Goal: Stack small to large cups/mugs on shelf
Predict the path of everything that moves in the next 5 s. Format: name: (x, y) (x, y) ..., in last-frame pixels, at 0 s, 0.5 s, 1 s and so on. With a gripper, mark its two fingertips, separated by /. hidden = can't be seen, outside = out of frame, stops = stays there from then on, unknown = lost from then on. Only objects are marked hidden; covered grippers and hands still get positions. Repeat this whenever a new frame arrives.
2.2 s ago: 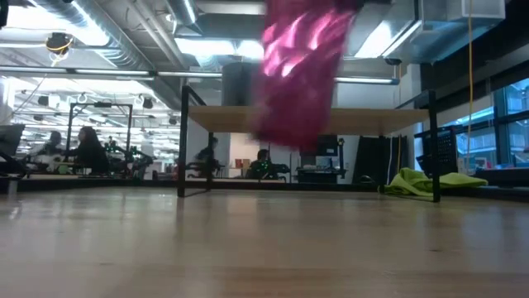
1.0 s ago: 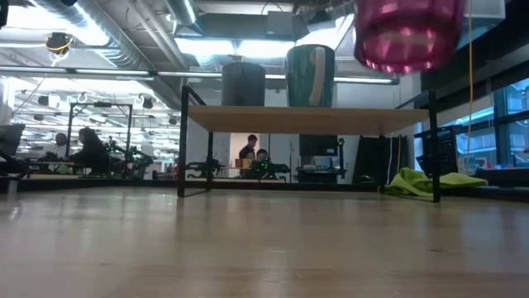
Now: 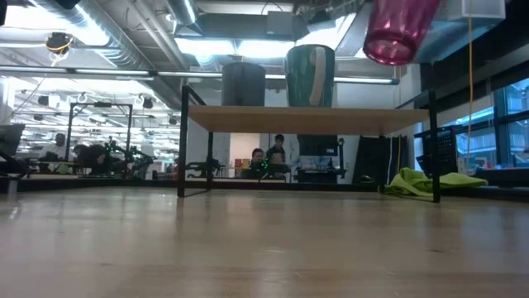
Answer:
pink faceted plastic cup: (401, 16) (396, 29) (390, 43) (387, 50) (381, 54) (376, 44) (374, 48) (374, 50) (375, 51) stops
robot's right gripper: outside outside (415, 11)/(415, 12) (411, 18)/(411, 18) (402, 21)/(402, 21) (398, 15)/(399, 15) (397, 17)/(398, 17) (397, 19)/(398, 20) (397, 19)/(399, 19) (397, 19)/(399, 20) (397, 24)/(399, 24)

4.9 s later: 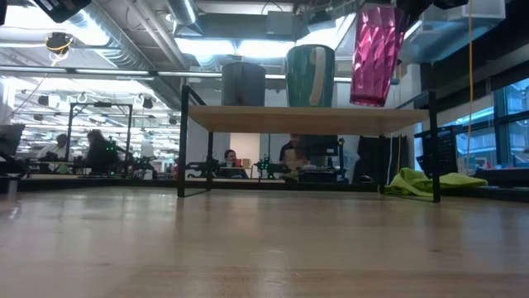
pink faceted plastic cup: (376, 54) (374, 57) (373, 60) (373, 60) (373, 60) (373, 60) (370, 62) stops
robot's right gripper: (398, 22)/(399, 23) (394, 27)/(396, 28) (393, 28)/(395, 29) (394, 28)/(395, 28) (394, 28)/(395, 28) (393, 27)/(395, 27) (386, 26)/(395, 29) (379, 21)/(387, 25) outside outside outside

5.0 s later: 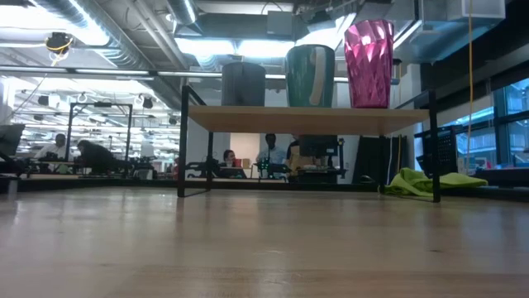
robot's left gripper: outside outside outside (73, 24)/(62, 14) (68, 56)/(55, 49) stops
robot's right gripper: outside outside outside outside (494, 17)/(471, 33) (491, 20)/(468, 36) stops

